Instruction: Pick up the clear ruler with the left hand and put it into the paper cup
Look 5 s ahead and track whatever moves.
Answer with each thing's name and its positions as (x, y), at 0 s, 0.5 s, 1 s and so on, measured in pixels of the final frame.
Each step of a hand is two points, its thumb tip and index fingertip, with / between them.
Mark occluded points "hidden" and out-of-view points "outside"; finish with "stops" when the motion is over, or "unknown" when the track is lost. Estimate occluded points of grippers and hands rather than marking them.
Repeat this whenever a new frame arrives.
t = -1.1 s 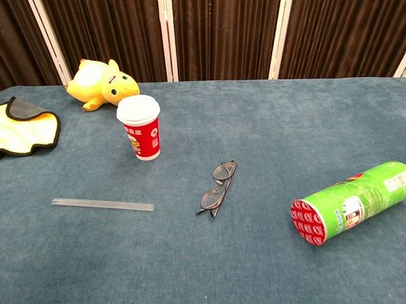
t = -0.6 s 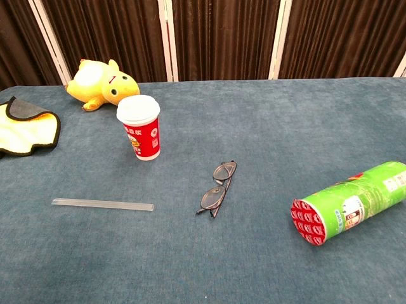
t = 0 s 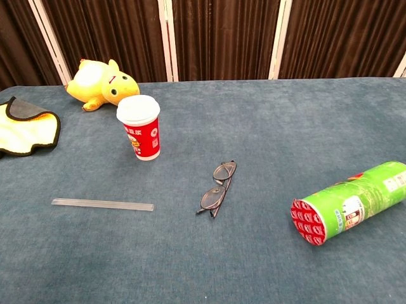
clear plastic straw-like ruler: (103, 205) (103, 205) (103, 205) (103, 205) (103, 205) (103, 205) (103, 205) (103, 202) (97, 185) (107, 129) (115, 68)
left robot hand: outside outside (65, 196)/(71, 181) (93, 206)/(96, 193) (105, 204)/(108, 194) (110, 205)/(115, 196) (115, 208)/(120, 199) (117, 209)/(122, 201) (114, 192)/(118, 185) (117, 129)/(121, 118) (120, 62)/(120, 49)

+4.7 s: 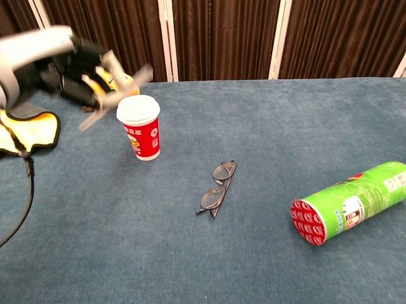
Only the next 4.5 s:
clear plastic straw-like ruler: (116, 99) (114, 48) (118, 34) (124, 46) (130, 57) (131, 69) (128, 93) (128, 111) (129, 118) (129, 118)
left robot hand: (122, 94)/(124, 81) (118, 40)/(118, 28) (121, 24)/(119, 14) (127, 36)/(125, 27) (134, 43)/(132, 35) (135, 52)/(133, 44) (136, 65)/(135, 54) (129, 69)/(130, 50) (99, 74)/(97, 50) (18, 100)/(3, 88)

